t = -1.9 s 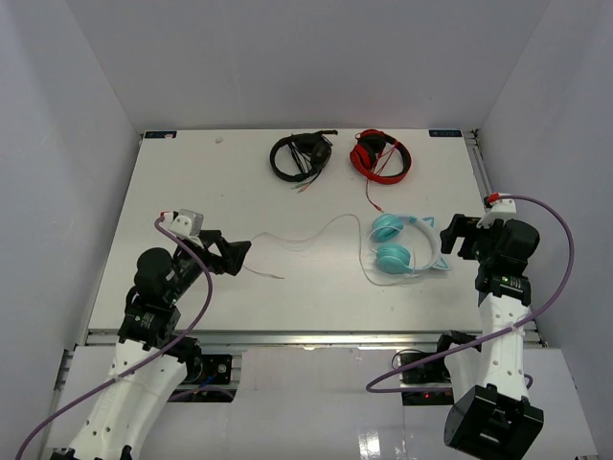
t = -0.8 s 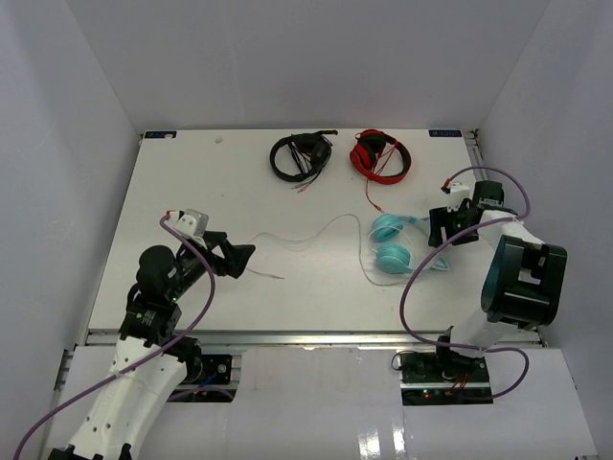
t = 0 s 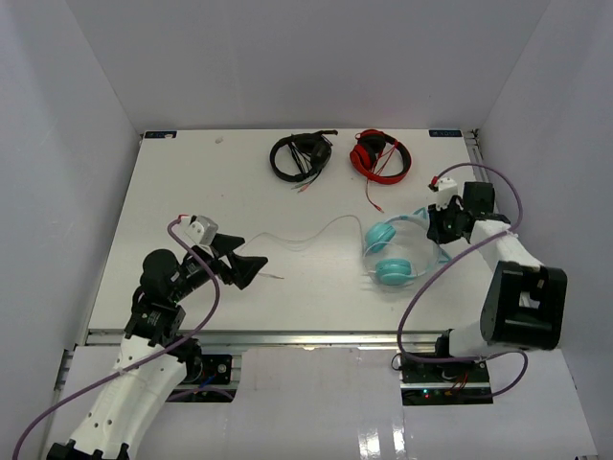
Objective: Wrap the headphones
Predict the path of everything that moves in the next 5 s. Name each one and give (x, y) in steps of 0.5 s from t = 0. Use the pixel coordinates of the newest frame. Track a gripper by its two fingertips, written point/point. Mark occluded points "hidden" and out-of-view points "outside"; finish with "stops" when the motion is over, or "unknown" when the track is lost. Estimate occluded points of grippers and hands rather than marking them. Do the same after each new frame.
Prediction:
teal cat-ear headphones with white cable: (402, 249) (398, 197) (395, 182) (393, 184) (394, 185) (394, 231) (401, 260) (398, 252) (387, 226) (376, 203) (373, 191)
robot's left gripper: (246, 240)/(267, 258) (328, 264)/(341, 297) (352, 245)/(364, 279) (351, 219)/(365, 248) (357, 240)/(360, 247) (348, 246)/(348, 246) (333, 232)/(333, 232) (357, 238)/(357, 238) (375, 245)/(377, 245) (382, 239)/(392, 241) (355, 262)/(368, 287)
robot's right gripper: (429, 234)/(431, 233) (433, 180)/(436, 180) (427, 173)/(430, 173) (420, 177)/(422, 177) (417, 178)/(419, 178) (410, 208)/(412, 205) (431, 234)/(434, 232) (425, 224)/(428, 222) (424, 215)/(427, 215) (403, 199)/(406, 199) (406, 185)/(409, 185)

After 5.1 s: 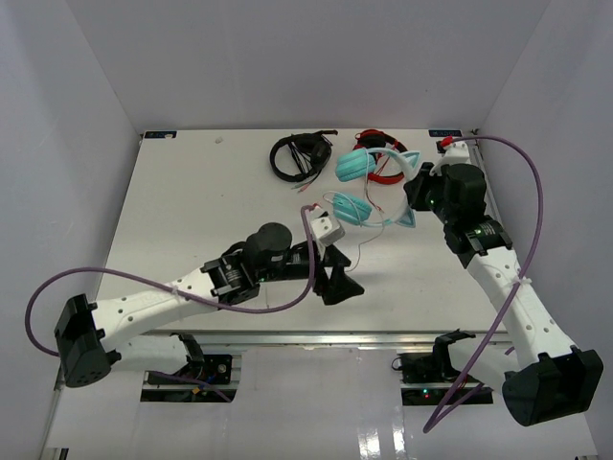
teal cat-ear headphones with white cable: (373, 188) (358, 211) (359, 218) (364, 229) (381, 253) (386, 244) (377, 240) (369, 234) (368, 215) (365, 213) (359, 219)
robot's left gripper: (352, 264)/(364, 290) (320, 271)/(333, 300) (334, 254)/(342, 279) (333, 275)/(333, 275) (318, 256)/(318, 256) (337, 237)/(337, 237) (353, 238)/(353, 238) (369, 230)/(371, 229) (387, 258)/(389, 258) (380, 269)/(385, 271) (328, 286)/(340, 302)
robot's right gripper: (406, 185)/(409, 185) (383, 193)/(385, 192) (380, 198)/(382, 197) (381, 201)/(383, 199) (396, 222)/(398, 219) (414, 216)/(416, 213) (407, 209)/(409, 207) (396, 215)/(399, 213) (394, 207)/(397, 206) (394, 206)/(397, 205) (389, 213)/(391, 213)

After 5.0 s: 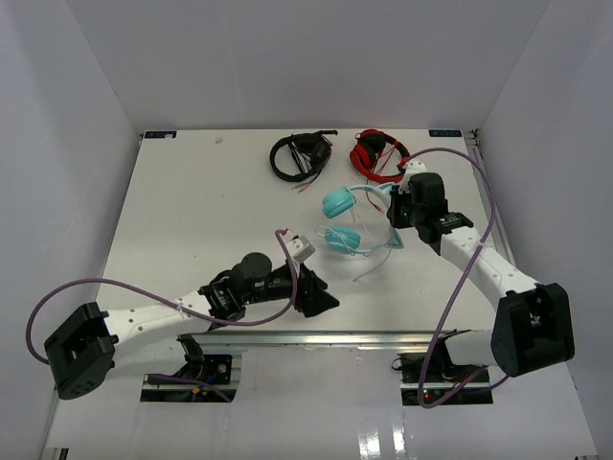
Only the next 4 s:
teal cat-ear headphones with white cable: (359, 219) (353, 208) (351, 209) (351, 222) (351, 237) stops
robot's left gripper: (328, 286)/(340, 303) (337, 280)/(351, 304) (353, 250)/(365, 264) (347, 264)/(347, 264) (334, 268)/(334, 268) (319, 258)/(320, 258) (302, 248)/(311, 270) (272, 245)/(297, 268) (260, 255)/(286, 276)
robot's right gripper: (389, 213)/(391, 213) (382, 199)/(385, 199) (378, 205)/(381, 205) (378, 209)/(380, 209) (371, 226)/(373, 225) (367, 224)/(369, 222) (367, 223)/(369, 222) (367, 219)/(387, 202) (408, 218)/(441, 209)

